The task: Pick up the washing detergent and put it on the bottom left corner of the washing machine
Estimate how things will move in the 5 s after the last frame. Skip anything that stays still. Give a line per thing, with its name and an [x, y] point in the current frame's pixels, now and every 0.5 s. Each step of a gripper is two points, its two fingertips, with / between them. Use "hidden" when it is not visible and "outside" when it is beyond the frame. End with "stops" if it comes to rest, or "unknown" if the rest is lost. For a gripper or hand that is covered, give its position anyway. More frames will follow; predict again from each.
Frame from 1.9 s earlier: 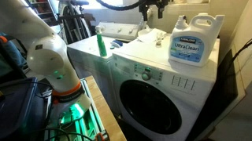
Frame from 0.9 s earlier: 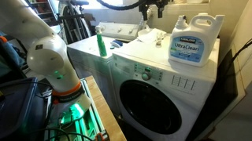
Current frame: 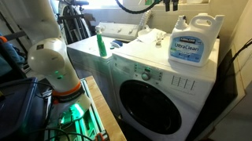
large white UltraClean detergent jug: [193, 42] [193, 42] [193, 42] [193, 42] [193, 42] [193, 42] [193, 42] [192, 42] [183, 42] [174, 39] [172, 38]
gripper: [176, 11]/[168, 12] [177, 11]/[171, 11] [188, 14]/[188, 12] [196, 14]/[199, 11] [196, 14]/[199, 11] [196, 17]/[199, 14] [200, 23]/[202, 21] [200, 25]/[201, 25] [189, 27]/[189, 27] [178, 25]/[178, 25] [176, 26]/[176, 26]

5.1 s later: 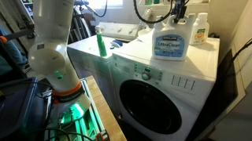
large white UltraClean detergent jug: [172, 38] [168, 37] [161, 38] [153, 39] [148, 38] [148, 38] [149, 38] [144, 39] [137, 38] [130, 36] [130, 35]
gripper: [176, 26]/[176, 26] [172, 24]/[172, 24] [163, 24]/[163, 24] [154, 25]/[153, 25] [150, 25]/[150, 25] [150, 25]/[150, 25] [152, 25]/[152, 25] [147, 25]/[147, 25] [138, 24]/[138, 24] [130, 22]/[130, 22] [136, 16]/[132, 15]

